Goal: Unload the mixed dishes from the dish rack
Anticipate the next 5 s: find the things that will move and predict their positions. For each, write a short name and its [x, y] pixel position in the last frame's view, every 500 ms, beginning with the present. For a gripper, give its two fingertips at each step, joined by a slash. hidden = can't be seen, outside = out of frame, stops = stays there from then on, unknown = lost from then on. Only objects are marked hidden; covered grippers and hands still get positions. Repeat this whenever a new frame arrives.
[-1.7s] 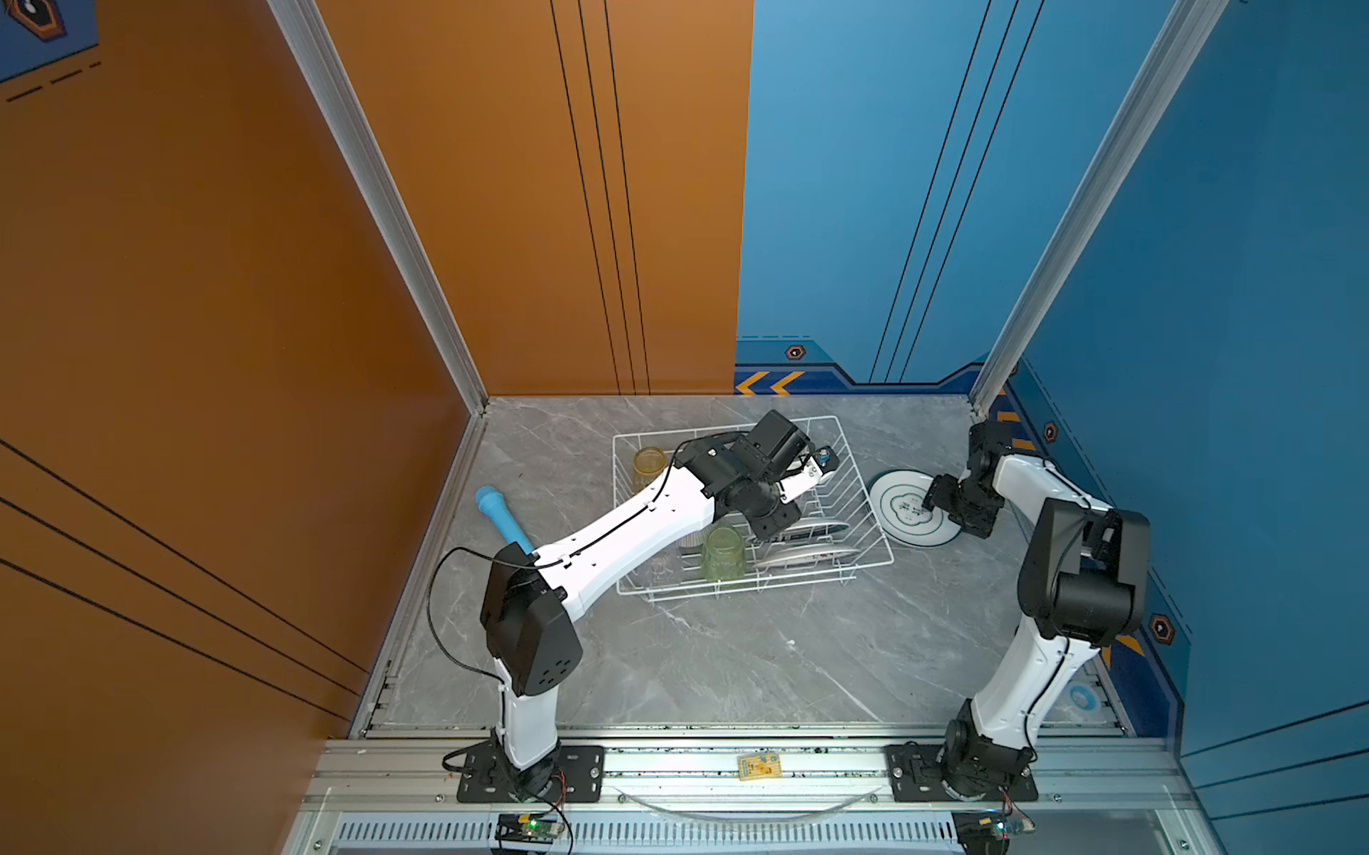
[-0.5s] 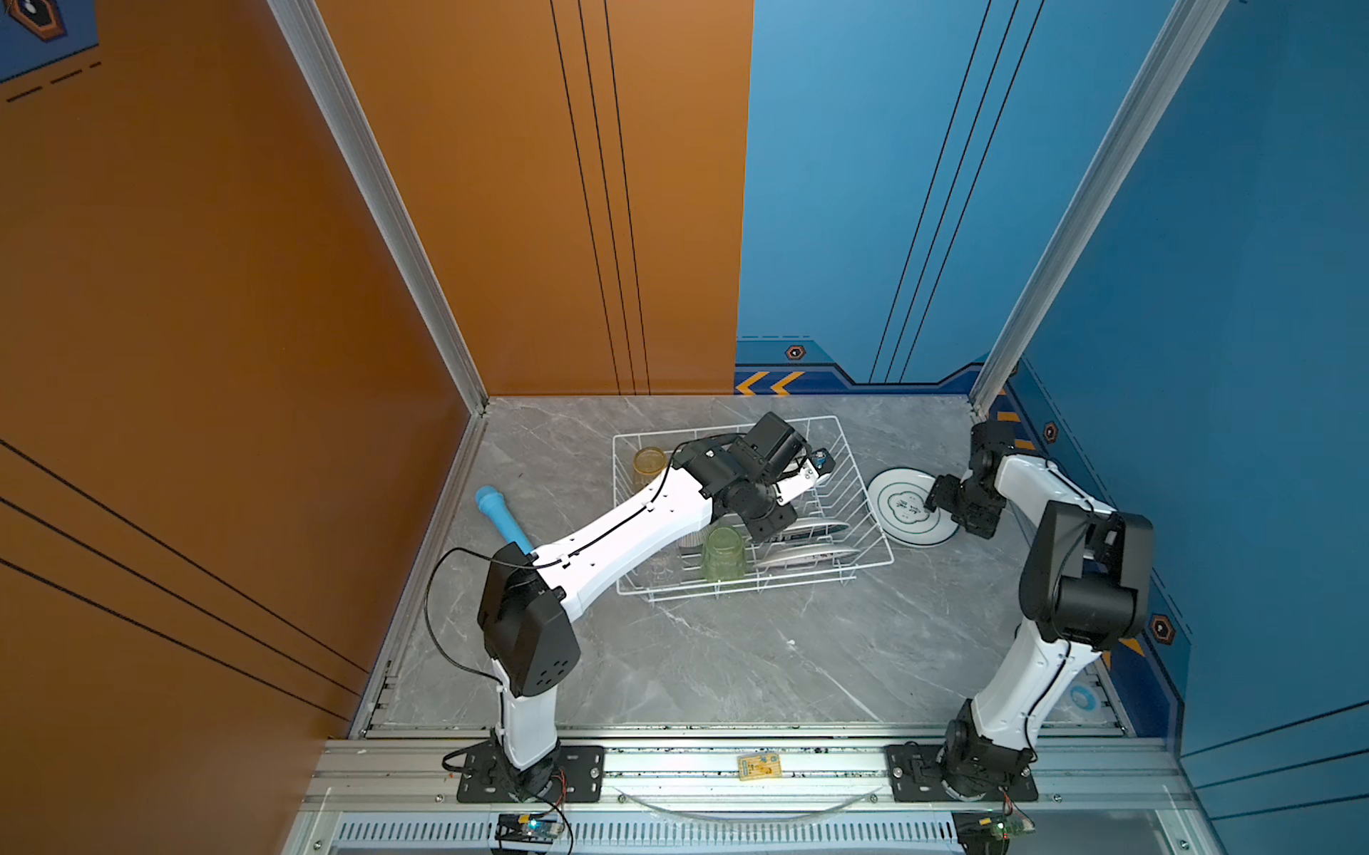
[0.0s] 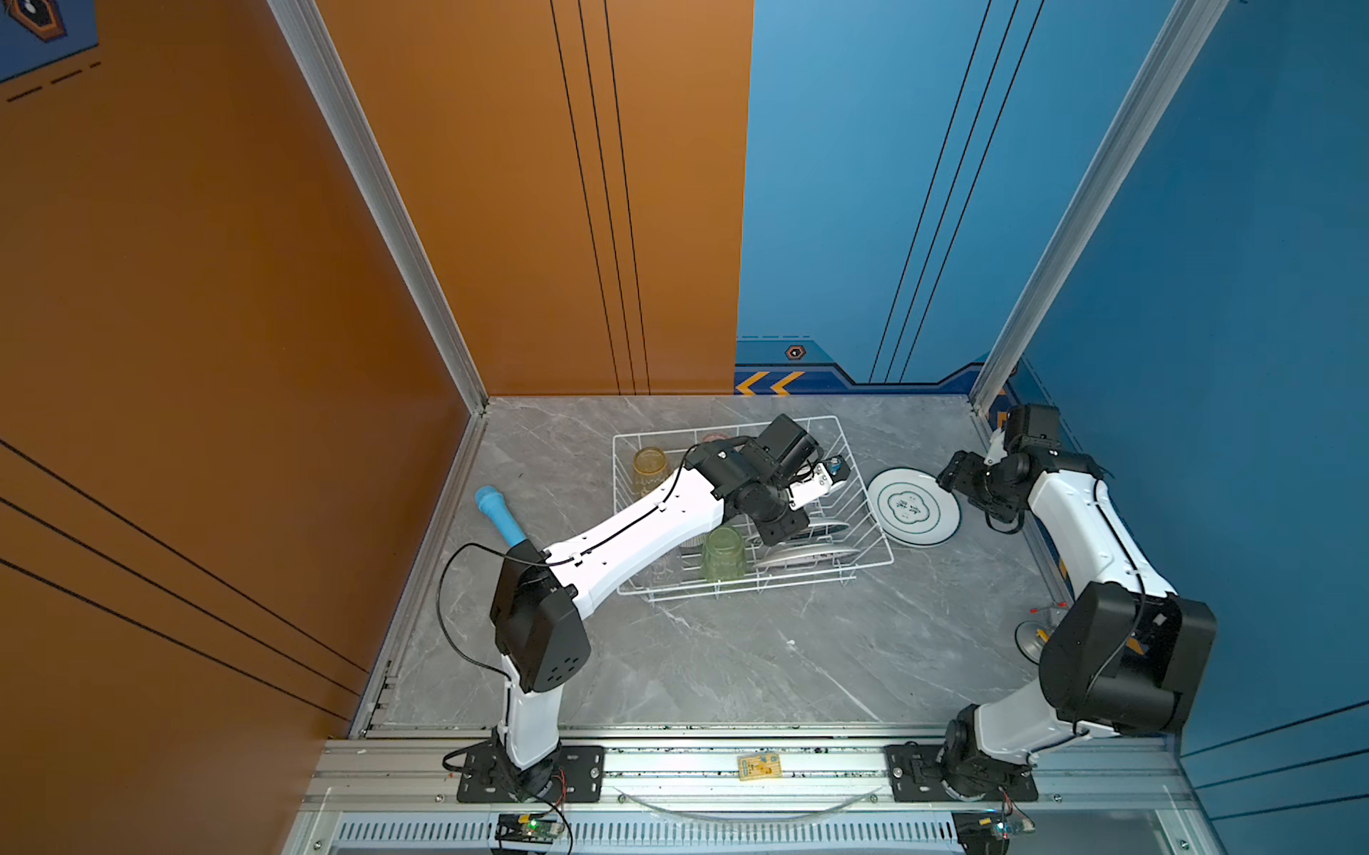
white plate with dark green rim: [802, 530] [802, 530] [802, 527] [801, 522] [800, 521] [800, 519] [806, 492] [806, 464] [812, 445] [820, 431] [829, 418]
robot's left gripper: [786, 507]/[797, 528] [798, 516]/[805, 531] [800, 512]/[804, 522] [797, 506]/[799, 512] [793, 503]/[794, 505] [793, 500]/[794, 502] [793, 471]/[794, 474] [774, 437]/[776, 438] [770, 426]/[772, 427] [788, 418]/[790, 419] [790, 409]/[791, 409]
robot's right gripper: [942, 480]/[979, 501] [937, 473]/[974, 494] [934, 476]/[971, 496] [933, 479]/[970, 499] [933, 480]/[970, 500] [933, 482]/[970, 502] [931, 481]/[968, 501] [896, 461]/[920, 473] [868, 450]/[877, 454] [862, 446]/[864, 447] [865, 434]/[865, 434]

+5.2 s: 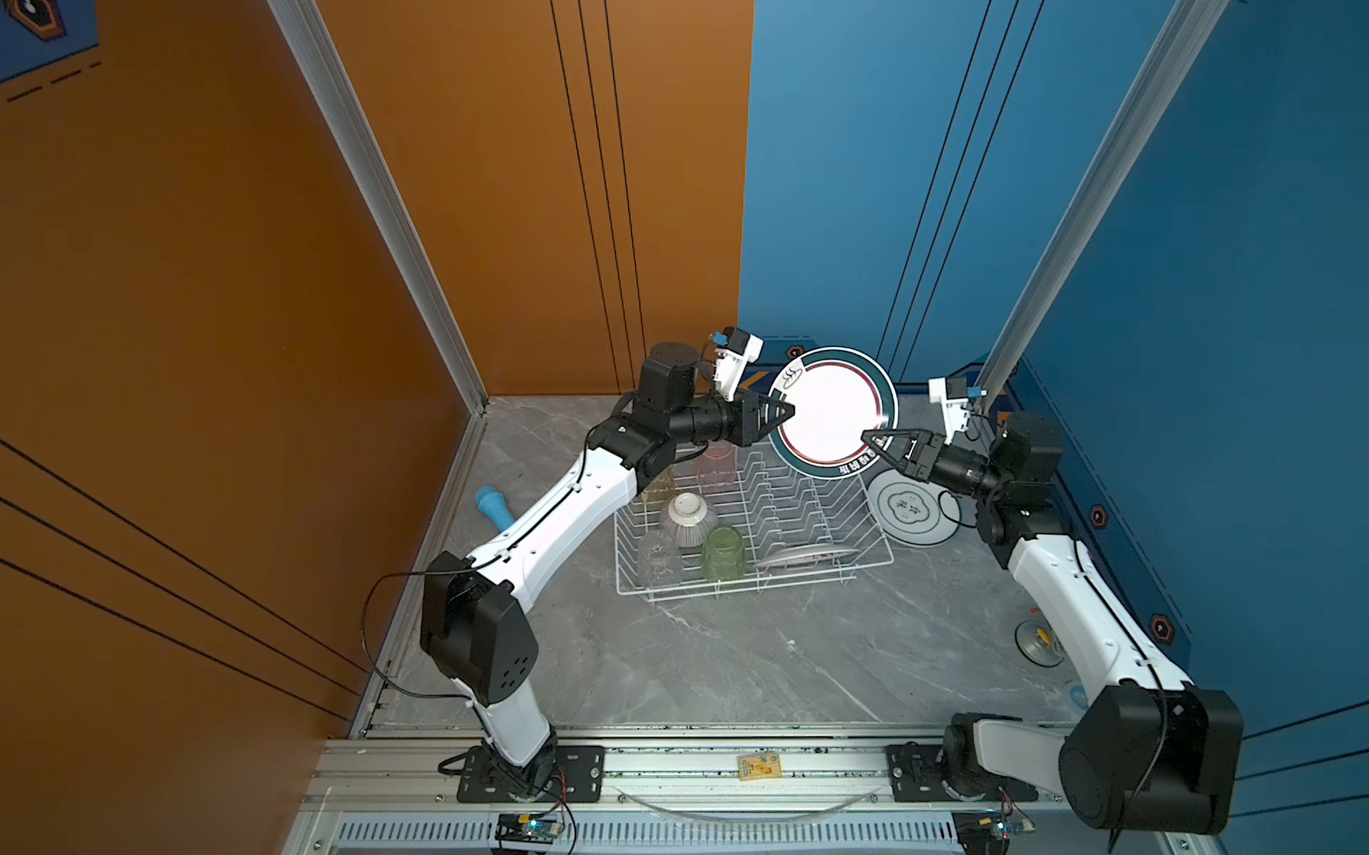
white plate with dark green rim: [832, 413] [895, 435] [958, 457] [937, 498] [928, 504] [925, 506] [921, 507] stops
robot's left gripper: [789, 410]/[795, 412] [770, 436]/[783, 441] [759, 463]/[773, 472] [759, 460]/[774, 470] [759, 462]/[774, 473] [759, 463]/[774, 474] [758, 466]/[773, 477] [757, 466]/[772, 477] [763, 482]/[777, 495] [799, 536]/[808, 556] [805, 536]/[812, 556]
robot's right gripper: [866, 435]/[866, 435] [923, 430]/[924, 430] [979, 486]/[979, 487] [960, 521]/[960, 522] [951, 528]/[951, 528] [946, 527]/[948, 530] [944, 533]/[949, 542] [940, 537]/[949, 547] [946, 532]/[960, 545] [946, 490]/[966, 504] [941, 488]/[961, 501]

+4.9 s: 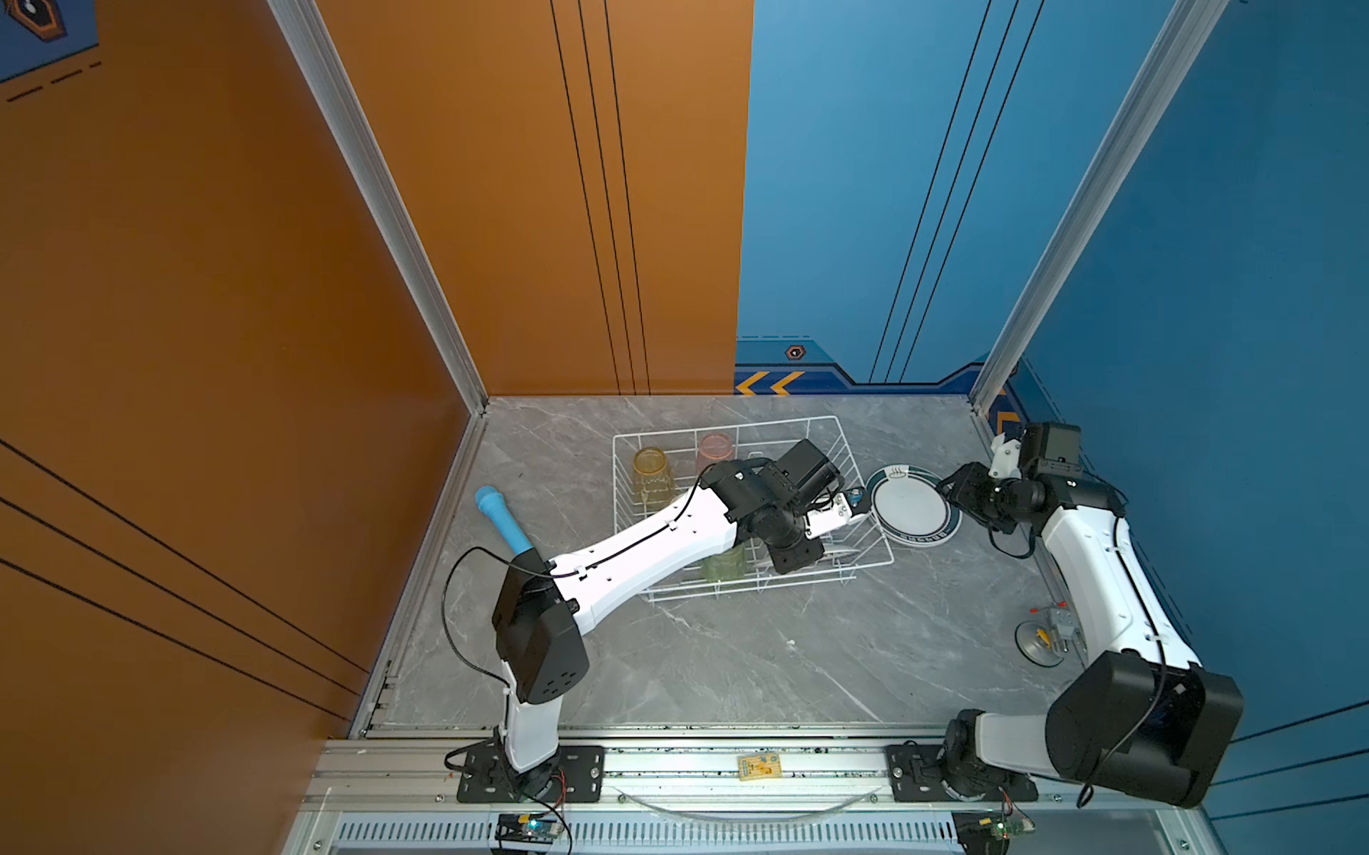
plate with orange sunburst pattern: [806, 556] [806, 556] [806, 554] [804, 549] [805, 547] [810, 535] [811, 513] [806, 475] [822, 455] [837, 435] [855, 421]
robot's left gripper: [804, 537]/[812, 557] [805, 543]/[813, 562] [802, 543]/[808, 558] [796, 530]/[800, 538] [795, 530]/[796, 533] [794, 525]/[795, 528] [794, 503]/[795, 505] [775, 464]/[777, 466] [781, 432]/[783, 432] [798, 421]/[800, 421] [814, 431]/[815, 431]
robot's right gripper: [941, 488]/[961, 501] [941, 488]/[962, 502] [943, 487]/[964, 501] [943, 489]/[964, 503] [943, 492]/[965, 506] [945, 490]/[967, 503] [943, 488]/[964, 502] [910, 470]/[925, 479] [869, 470]/[875, 474] [871, 451]/[875, 455] [874, 433]/[875, 435]

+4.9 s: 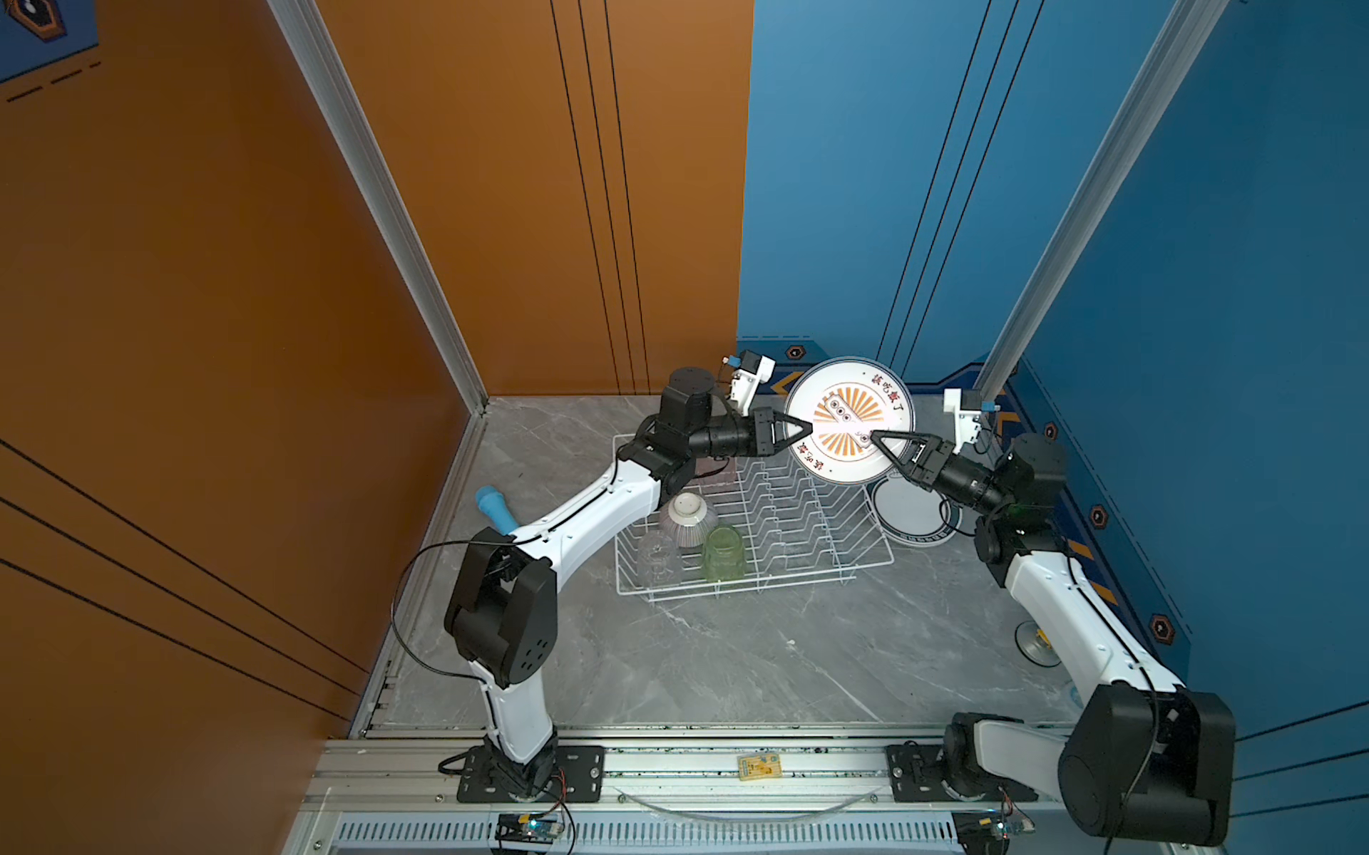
plate with orange sunburst pattern: [849, 419] [880, 431] [910, 444] [937, 467] [950, 497] [943, 507] [936, 509] [933, 510] [931, 513] [920, 508] [914, 504]
robot's left gripper: [811, 429]/[812, 429] [816, 432]/[817, 432] [798, 445]/[806, 445] [745, 468]/[758, 472] [739, 474]/[752, 478] [738, 475]/[752, 479] [737, 474]/[750, 478] [737, 474]/[750, 478] [736, 474]/[750, 479] [717, 480]/[730, 485] [708, 488]/[722, 493]
robot's right gripper: [874, 435]/[875, 438] [875, 433]/[875, 433] [915, 443]/[916, 443] [963, 482]/[964, 483] [970, 512]/[971, 514] [962, 522]/[963, 523] [954, 520]/[955, 522] [949, 521]/[953, 530] [943, 528]/[952, 541] stops

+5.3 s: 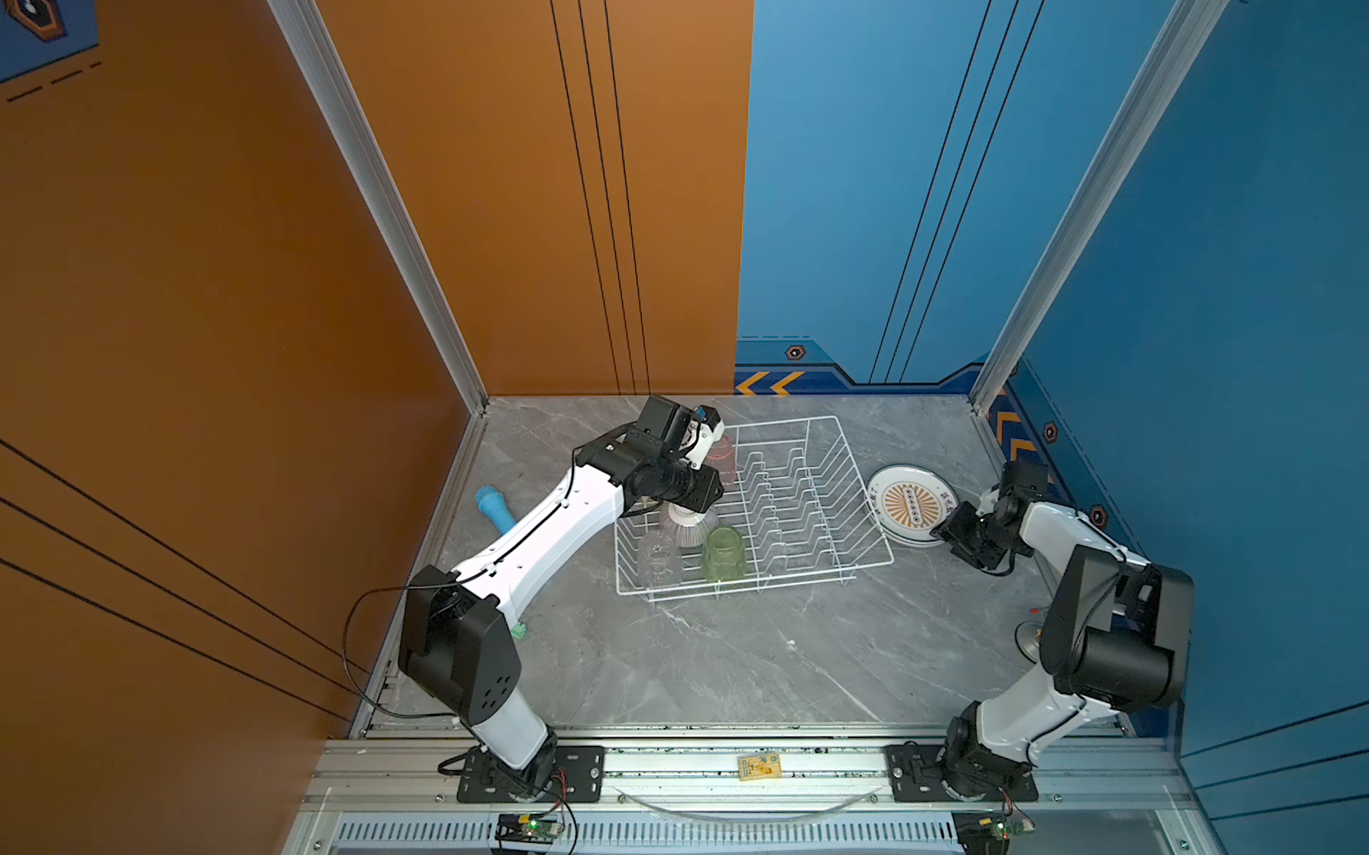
robot's left gripper: [707, 488]/[721, 493] [699, 489]/[713, 494] [715, 512]/[728, 519] [718, 525]/[738, 542] [714, 533]/[744, 557] [714, 526]/[753, 558] [705, 525]/[748, 553] [707, 540]/[746, 561] stops
robot's right gripper: [934, 534]/[952, 550] [942, 533]/[963, 550] [910, 486]/[937, 500] [867, 488]/[895, 496] [871, 500]/[899, 508] stops

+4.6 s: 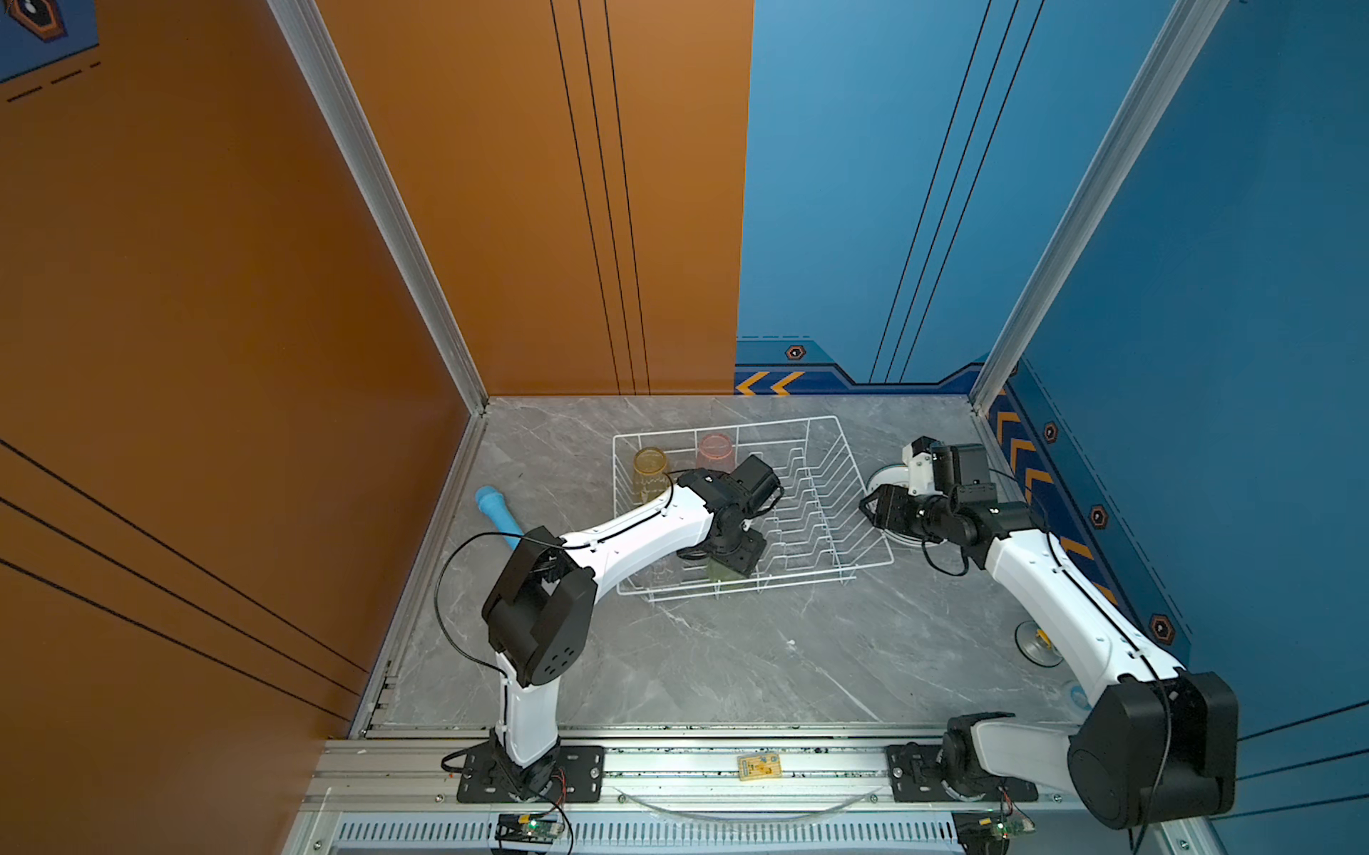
translucent green cup: [725, 554] [726, 549] [727, 545] [742, 528] [767, 503] [784, 493] [791, 487] [795, 482] [800, 482] [813, 495] [847, 515]
robot's left gripper: [713, 546]/[747, 563] [714, 545]/[747, 562] [705, 535]/[740, 549] [715, 510]/[749, 520] [739, 489]/[771, 496] [756, 486]/[784, 491] [769, 478]/[794, 482] [775, 474]/[797, 477] [770, 474]/[794, 479] [737, 471]/[767, 478] [664, 503]/[706, 513]
robot's right gripper: [864, 505]/[891, 512] [863, 505]/[891, 512] [843, 506]/[864, 512] [818, 517]/[826, 520] [802, 510]/[804, 513] [803, 492]/[801, 494] [803, 479]/[798, 481] [805, 475]/[803, 475] [806, 477]/[805, 477] [810, 486]/[810, 486] [840, 547]/[841, 546]

